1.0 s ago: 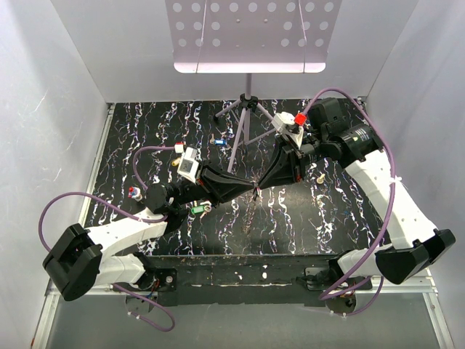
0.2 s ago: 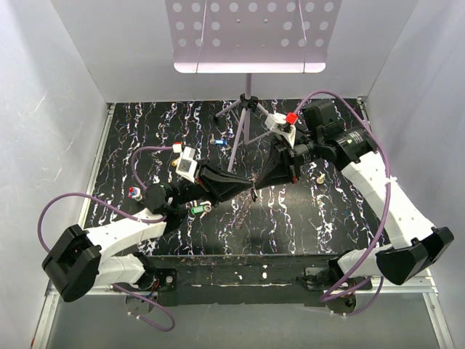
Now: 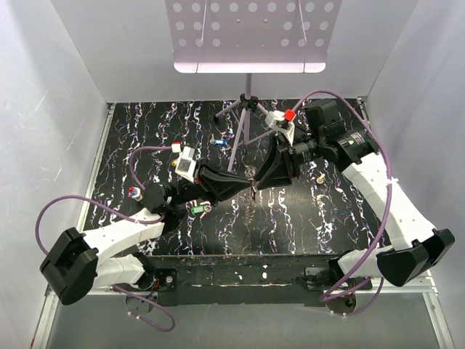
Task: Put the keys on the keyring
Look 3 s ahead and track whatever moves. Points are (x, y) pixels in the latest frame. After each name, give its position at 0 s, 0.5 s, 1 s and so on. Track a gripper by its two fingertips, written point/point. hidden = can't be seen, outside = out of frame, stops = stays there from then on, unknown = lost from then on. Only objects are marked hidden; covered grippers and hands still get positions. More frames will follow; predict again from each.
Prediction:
large toothed metal keyring: (250, 195) (261, 202) (279, 188) (280, 182) (281, 175) stops
key with black tag: (254, 193) (262, 195) (278, 187) (276, 183) (275, 179) stops
robot's left gripper: (251, 180)/(251, 182) (257, 184)/(257, 185) (278, 169)/(279, 169) (286, 160)/(288, 160) (257, 177)/(275, 184) (175, 174)/(201, 180) (145, 190)/(174, 192)
robot's right gripper: (257, 186)/(254, 179) (286, 187)/(290, 170) (304, 183)/(315, 173) (304, 191)/(315, 183) (305, 197)/(316, 189) (317, 186)/(335, 181) (322, 176)/(341, 177)

